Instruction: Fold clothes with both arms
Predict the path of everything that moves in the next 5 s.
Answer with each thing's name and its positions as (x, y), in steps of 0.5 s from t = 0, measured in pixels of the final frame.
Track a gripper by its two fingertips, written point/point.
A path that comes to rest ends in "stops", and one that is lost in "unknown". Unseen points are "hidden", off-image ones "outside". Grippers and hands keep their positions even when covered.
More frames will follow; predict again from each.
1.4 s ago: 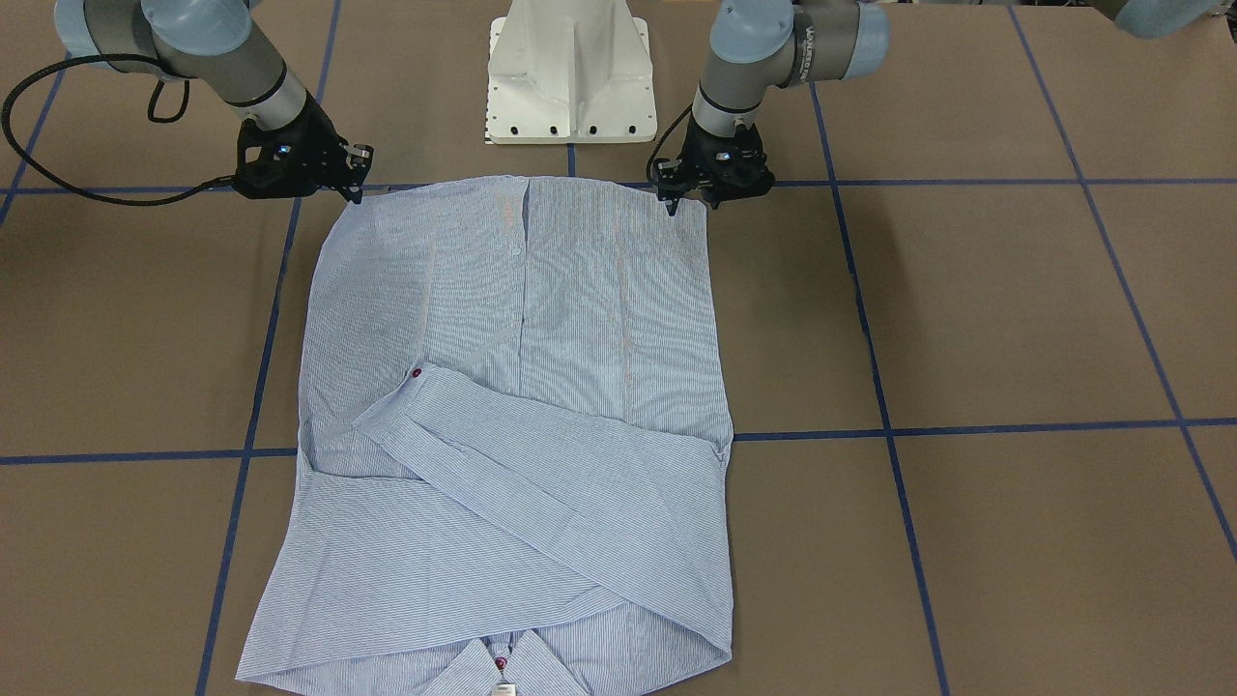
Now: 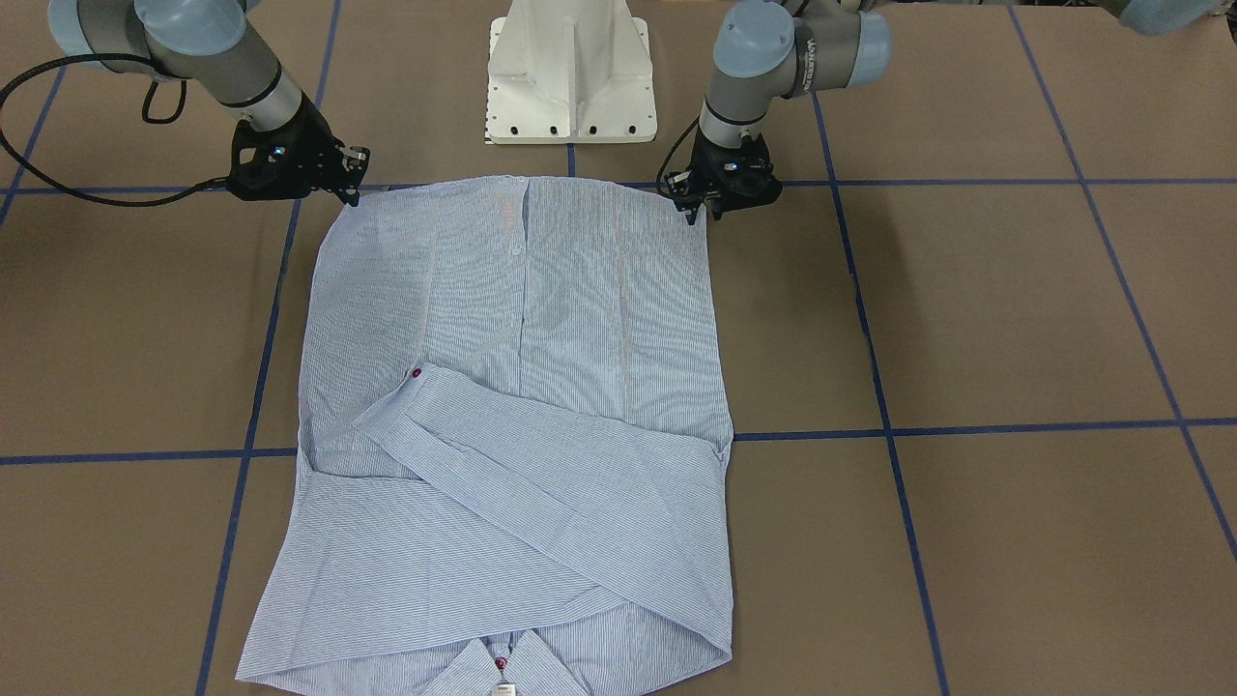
light blue striped shirt: (510, 445) (510, 445) (510, 445) (513, 440) (519, 431) (527, 415) (537, 397) (547, 380) (548, 397) (549, 414) (549, 431)
robot's left gripper: (713, 218)/(689, 222) (710, 217)/(692, 221) (701, 216)/(696, 217) (699, 213)/(699, 213) (714, 191)/(714, 191) (718, 150)/(717, 150) (713, 124)/(712, 124) (717, 141)/(717, 141) (750, 192)/(749, 192) (776, 236)/(776, 236) (793, 281)/(793, 281)
robot's right gripper: (355, 203)/(354, 203) (354, 203)/(353, 203) (352, 204)/(351, 204) (351, 203)/(349, 203) (355, 182)/(354, 182) (361, 139)/(360, 139) (370, 110)/(369, 110) (380, 140)/(379, 140) (384, 192)/(383, 192) (340, 237)/(339, 237) (333, 284)/(332, 284)

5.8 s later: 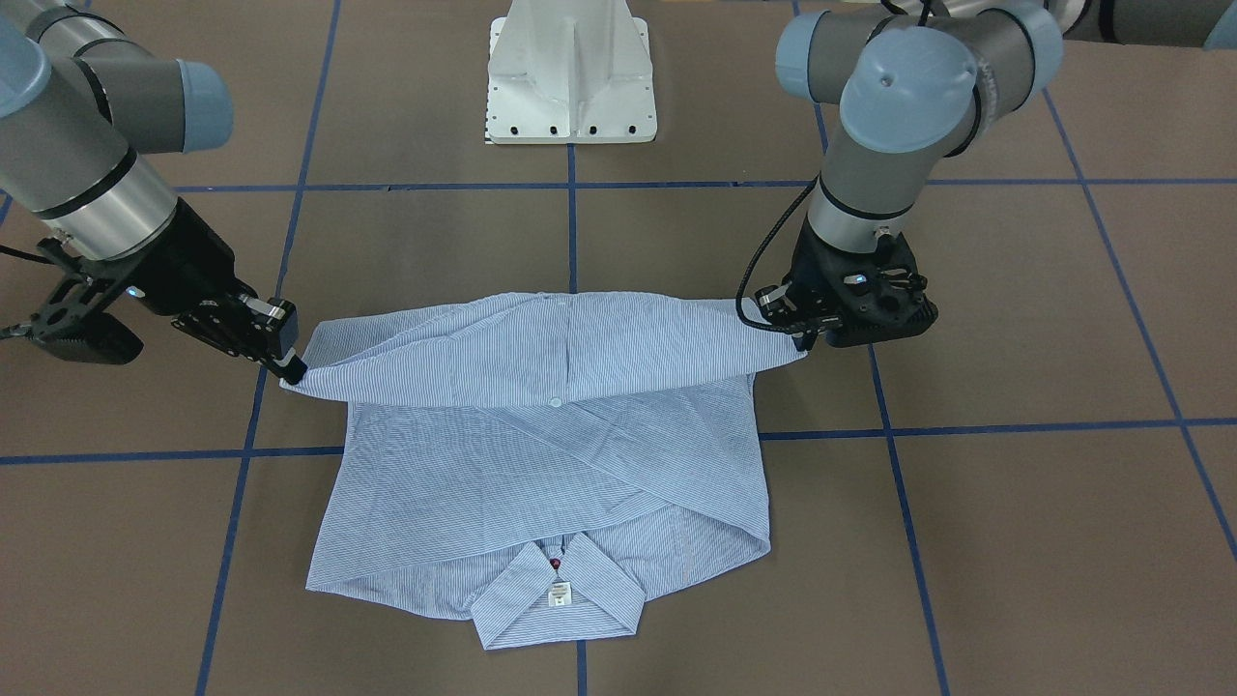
robot's left gripper: (801, 344)/(801, 344) (804, 406)/(803, 406) (812, 448)/(812, 448) (794, 446)/(794, 447) (784, 444)/(784, 444) (789, 456)/(788, 456) (785, 465)/(785, 465) (787, 466)/(782, 466) (841, 465)/(774, 474) (855, 438)/(780, 448) (853, 423)/(776, 433)
robot's right gripper: (301, 376)/(300, 376) (297, 459)/(296, 459) (296, 500)/(295, 499) (297, 497)/(296, 497) (302, 494)/(301, 494) (298, 506)/(297, 505) (300, 511)/(299, 511) (302, 512)/(300, 512) (321, 511)/(281, 501) (342, 449)/(281, 440) (346, 375)/(289, 370)

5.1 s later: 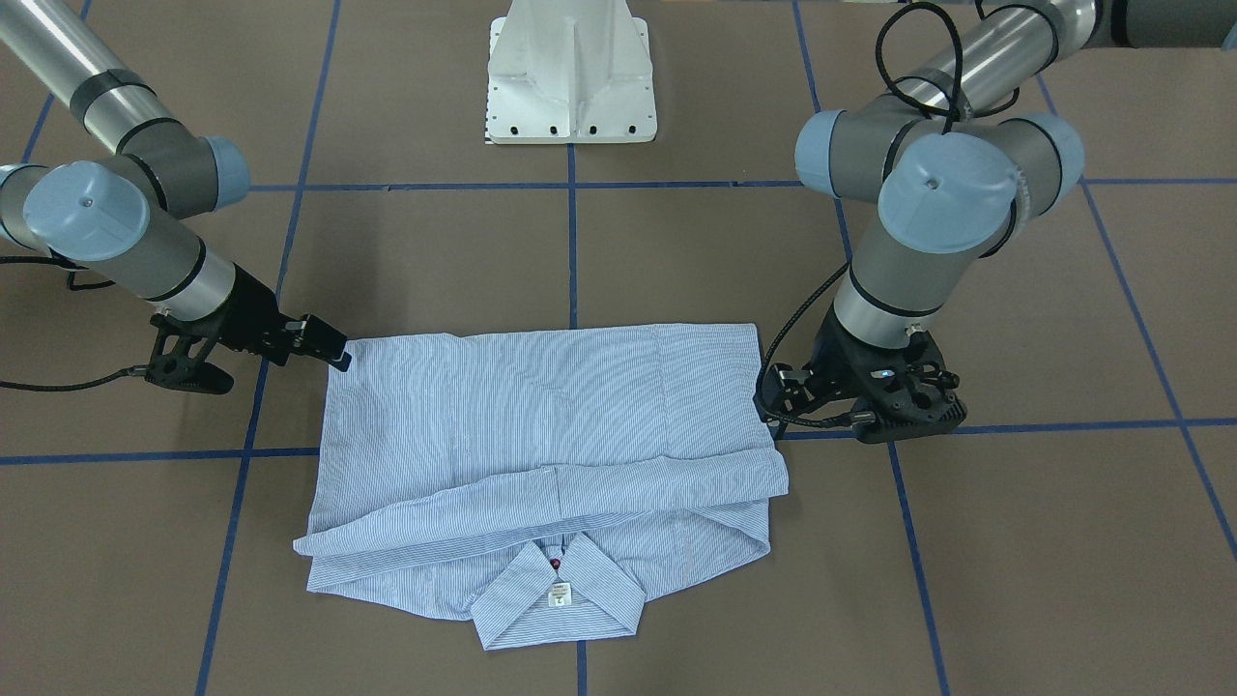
light blue striped shirt: (545, 474) (545, 474) (536, 461) (506, 420) (476, 380) (449, 330) (433, 253) (430, 244) stops
robot's left gripper: (853, 423)/(776, 433) (853, 423)/(776, 433) (857, 418)/(780, 428) (860, 417)/(784, 426) (860, 411)/(784, 420) (863, 395)/(786, 403) (869, 386)/(793, 393) (859, 382)/(784, 388) (828, 358)/(754, 361) (745, 276)/(677, 276) (682, 216)/(623, 221)
robot's right gripper: (347, 368)/(289, 363) (359, 348)/(306, 346) (354, 351)/(327, 349) (346, 343)/(345, 343) (320, 265)/(320, 265) (341, 138)/(341, 138) (383, 47)/(383, 47) (362, 40)/(359, 40) (374, 66)/(336, 54) (386, 128)/(336, 119) (346, 165)/(295, 170)

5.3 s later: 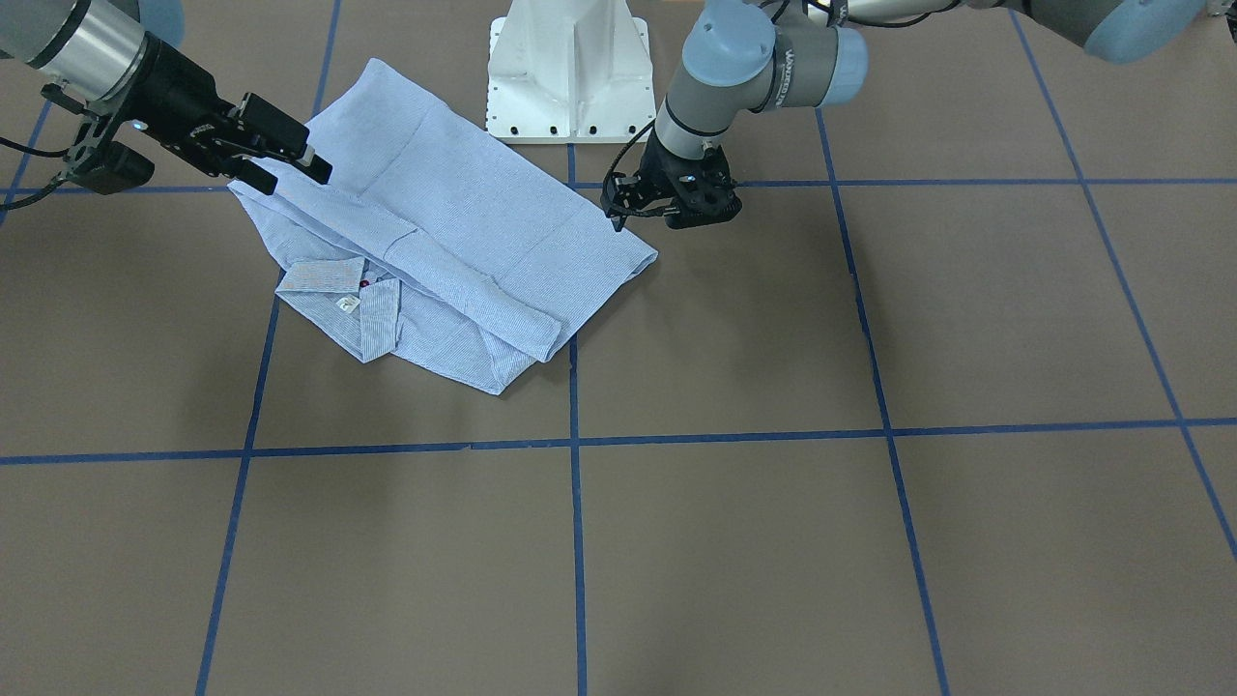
light blue striped shirt: (429, 240) (429, 240) (429, 240) (429, 240) (429, 240) (429, 240) (429, 240) (435, 249) (443, 261) (450, 273) (472, 307)
robot's left gripper: (669, 220)/(616, 227) (663, 243)/(618, 251) (659, 249)/(623, 256) (656, 252)/(626, 258) (654, 252)/(625, 258) (654, 255)/(625, 261) (644, 257)/(631, 260) (637, 258)/(637, 258) (644, 275)/(644, 275) (638, 331)/(638, 331) (646, 408)/(646, 408)
robot's right gripper: (329, 178)/(278, 189) (320, 180)/(267, 199) (318, 181)/(265, 200) (316, 182)/(263, 200) (314, 185)/(261, 202) (314, 187)/(261, 204) (313, 189)/(260, 205) (312, 193)/(258, 208) (305, 195)/(252, 211) (295, 197)/(242, 212) (287, 200)/(235, 214)

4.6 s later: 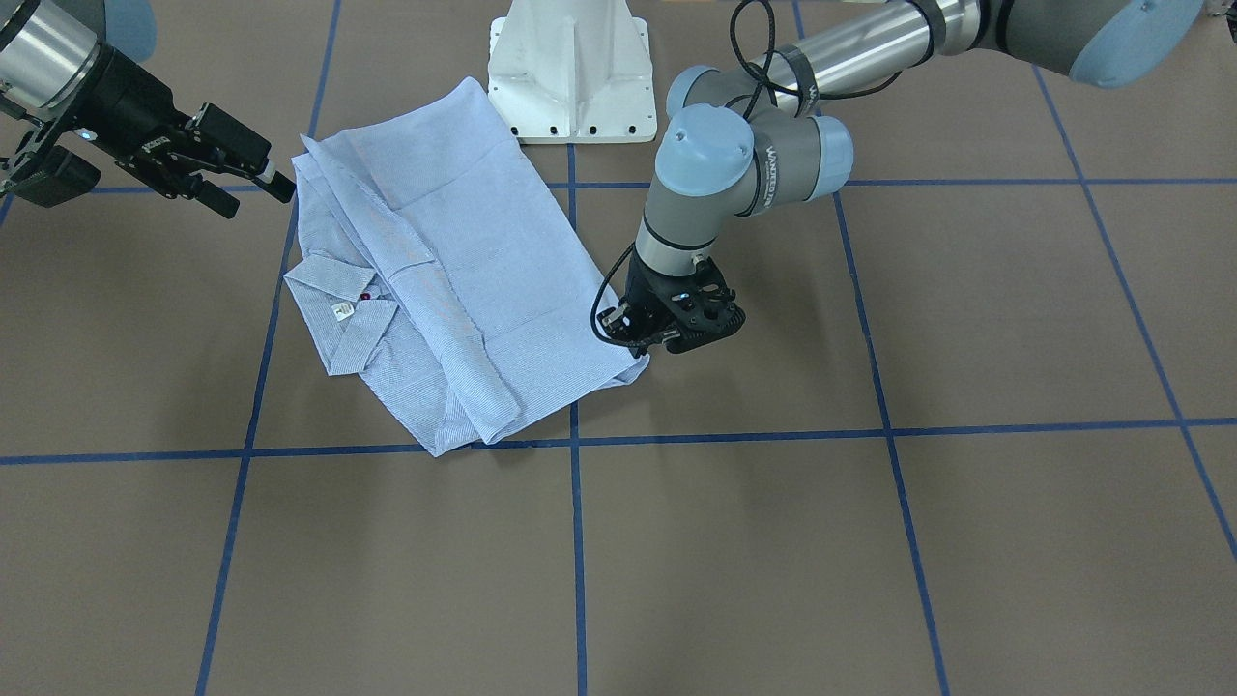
light blue striped shirt: (452, 276) (481, 319) (509, 362) (521, 384) (527, 399) (532, 410) stops
robot's left gripper: (635, 354)/(635, 354) (654, 435)/(654, 435) (654, 513)/(654, 513) (643, 561)/(642, 561) (651, 576)/(651, 576) (660, 584)/(660, 584) (681, 569)/(628, 580) (744, 500)/(676, 511) (795, 439)/(729, 443) (820, 399)/(752, 400) (821, 396)/(754, 396)
robot's right gripper: (292, 198)/(239, 213) (285, 201)/(233, 215) (277, 204)/(225, 217) (267, 206)/(215, 219) (263, 207)/(212, 220) (265, 207)/(213, 220) (274, 211)/(220, 226) (337, 255)/(272, 267) (444, 306)/(365, 314) (518, 379)/(443, 391) (534, 382)/(465, 393)

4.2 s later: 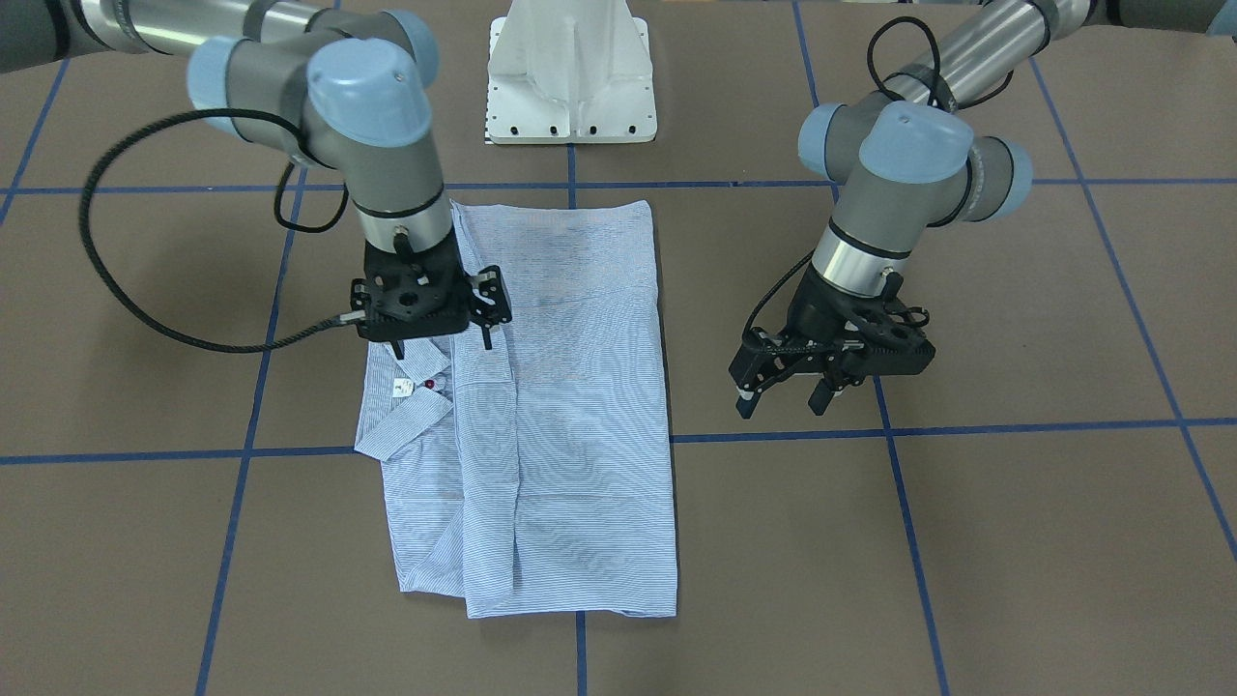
robot's left gripper: (810, 415)/(743, 417) (821, 396)/(754, 397) (819, 395)/(752, 396) (816, 394)/(748, 394) (814, 394)/(747, 395) (812, 394)/(745, 394) (809, 393)/(742, 393) (808, 392)/(741, 393) (804, 392)/(737, 391) (799, 393)/(730, 392) (795, 394)/(725, 392)
robot's right gripper: (484, 343)/(404, 353) (530, 386)/(458, 398) (533, 379)/(465, 391) (517, 377)/(450, 387) (505, 379)/(438, 387) (473, 383)/(404, 391) (412, 378)/(339, 388) (389, 374)/(314, 383) (434, 392)/(357, 409) (486, 443)/(412, 464) (468, 459)/(395, 480)

